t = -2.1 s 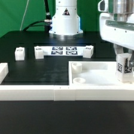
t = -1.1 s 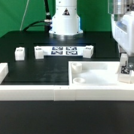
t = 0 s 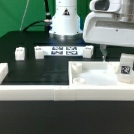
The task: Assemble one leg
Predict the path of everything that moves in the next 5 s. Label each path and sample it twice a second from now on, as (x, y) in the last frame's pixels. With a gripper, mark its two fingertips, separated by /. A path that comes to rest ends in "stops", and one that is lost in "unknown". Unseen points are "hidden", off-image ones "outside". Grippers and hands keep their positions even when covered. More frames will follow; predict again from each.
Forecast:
white table leg with tags: (126, 68) (122, 66) (121, 66) (122, 68) (124, 69) (125, 69) (125, 69) (125, 69) (125, 69) (125, 68) (122, 68)
white square tabletop: (100, 75) (97, 74) (96, 74) (98, 75) (99, 75) (100, 75) (100, 75) (100, 75) (100, 75) (99, 75) (97, 75)
gripper: (111, 61)/outside (113, 62)/(131, 64) (116, 62)/(128, 64) (117, 63)/(127, 66) (122, 63)/(125, 67) (124, 62)/(125, 69) (120, 61)/(130, 70) (117, 62)/outside (111, 63)/outside (113, 64)/(132, 65) (116, 64)/(128, 65)

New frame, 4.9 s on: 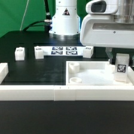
white table leg with tags: (122, 67) (122, 69) (124, 70) (125, 70) (125, 69) (125, 69) (125, 69) (124, 69) (123, 69) stops
white square tabletop: (97, 75) (98, 75) (99, 75) (100, 75) (100, 75) (100, 75) (100, 75) (100, 75) (99, 75) (98, 75) (98, 75)
gripper: (116, 64)/(129, 65) (116, 65)/(127, 68) (116, 64)/(121, 68) (121, 63)/(121, 68) (121, 62)/(122, 70) (118, 62)/(130, 71) (113, 62)/outside (112, 64)/outside (110, 65)/outside (116, 65)/(129, 66) (117, 65)/(128, 67)

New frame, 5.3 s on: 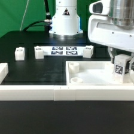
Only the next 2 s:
white table leg with tags: (122, 68) (125, 68) (125, 68) (123, 68) (123, 68)
white square tabletop: (98, 75) (100, 74) (100, 73) (99, 74) (99, 74)
gripper: (118, 64)/(128, 67) (123, 63)/(129, 68) (126, 63)/(126, 68) (125, 62)/(126, 69) (125, 61)/(127, 71)

